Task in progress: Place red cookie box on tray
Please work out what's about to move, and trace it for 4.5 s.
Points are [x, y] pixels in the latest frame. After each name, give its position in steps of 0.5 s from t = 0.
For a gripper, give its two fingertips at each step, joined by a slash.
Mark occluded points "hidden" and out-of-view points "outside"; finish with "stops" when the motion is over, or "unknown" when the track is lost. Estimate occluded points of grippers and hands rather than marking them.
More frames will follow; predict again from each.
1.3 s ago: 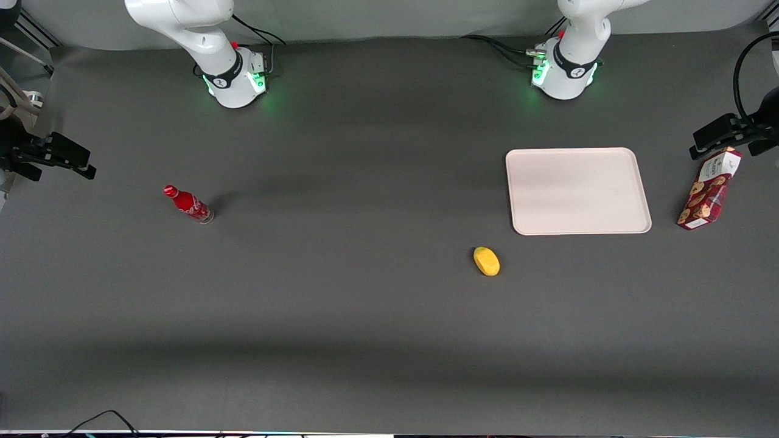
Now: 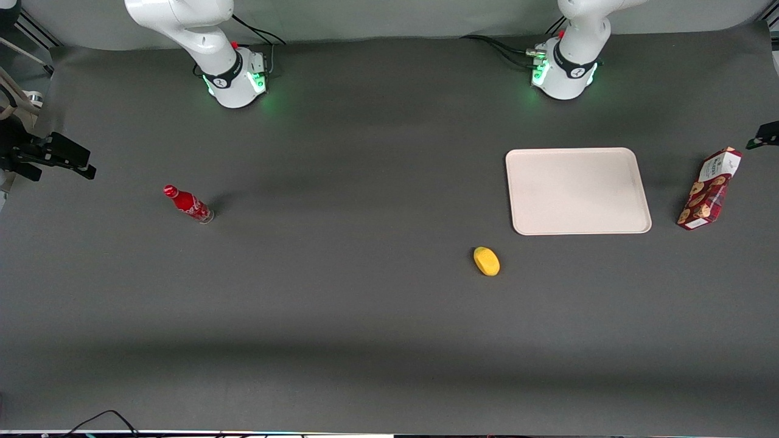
red cookie box: [710, 189] [710, 189] [710, 189] [712, 190] [732, 179] [732, 174] [696, 177] [648, 175] [633, 180] [631, 183]
right gripper: [746, 145]/[749, 148] [721, 156]/[732, 167] [707, 167]/[720, 180] [710, 170]/[720, 181] [734, 164]/[745, 171] [733, 163]/[744, 166] [692, 169]/[700, 167] [643, 169]/[653, 166] [628, 174]/[637, 171] [633, 179]/[642, 173]

